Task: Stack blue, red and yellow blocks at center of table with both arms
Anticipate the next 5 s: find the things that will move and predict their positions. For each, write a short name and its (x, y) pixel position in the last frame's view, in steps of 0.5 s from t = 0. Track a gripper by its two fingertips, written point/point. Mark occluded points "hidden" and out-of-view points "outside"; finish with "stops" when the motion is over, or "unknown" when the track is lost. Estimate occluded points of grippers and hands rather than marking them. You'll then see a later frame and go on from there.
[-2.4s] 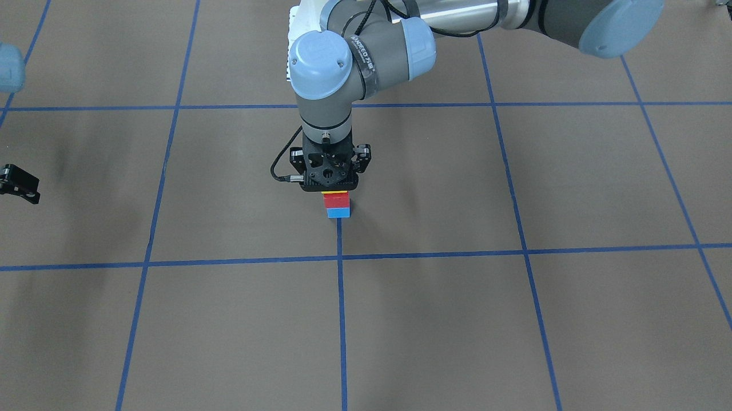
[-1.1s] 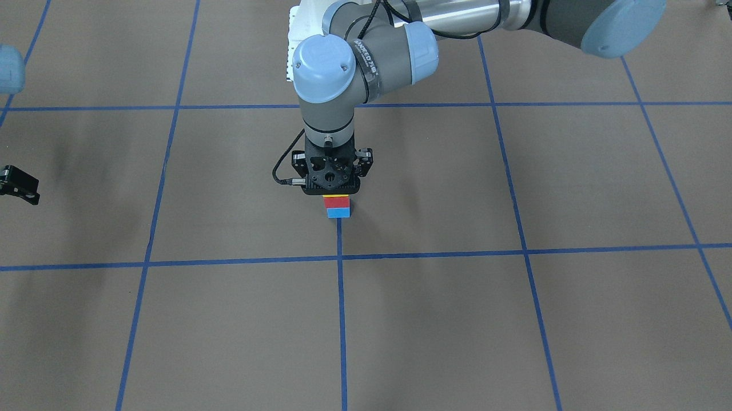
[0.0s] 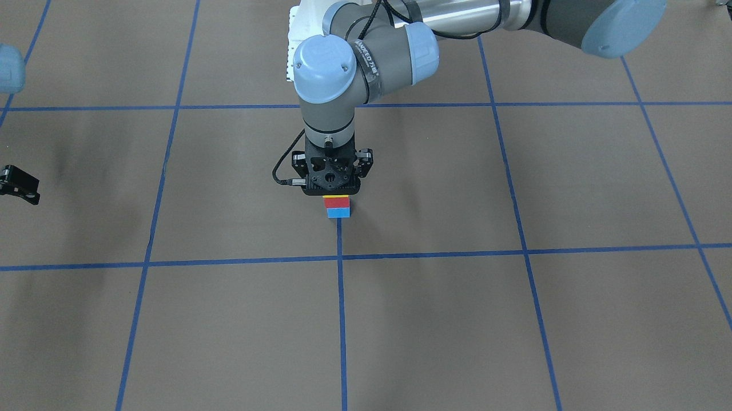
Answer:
robot's left gripper: (348, 186)/(323, 187) (349, 187)/(324, 187) (349, 187)/(324, 187) (356, 185)/(317, 186) (368, 177)/(323, 177) (504, 160)/(456, 154) (688, 163)/(638, 152) outside/(721, 155) outside/(731, 154) stops
robot's right gripper: (36, 201)/outside (36, 201)/outside (36, 201)/outside (36, 201)/outside (36, 201)/outside (36, 200)/outside (24, 201)/outside outside outside outside outside

